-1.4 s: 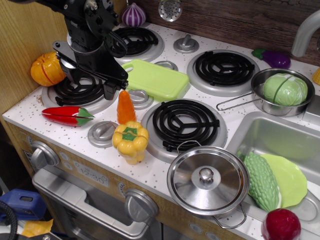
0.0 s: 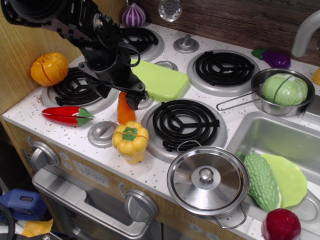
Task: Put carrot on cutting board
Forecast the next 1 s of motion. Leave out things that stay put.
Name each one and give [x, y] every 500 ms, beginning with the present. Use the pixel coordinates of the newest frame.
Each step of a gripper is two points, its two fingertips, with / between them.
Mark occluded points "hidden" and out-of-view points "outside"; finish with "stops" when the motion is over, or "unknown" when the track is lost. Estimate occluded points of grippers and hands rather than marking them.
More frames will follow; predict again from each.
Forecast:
orange toy carrot: [126, 109] [123, 109] [122, 91]
black robot gripper: [104, 97]/[134, 109] [109, 108]/[129, 116] [110, 92]/[128, 100]

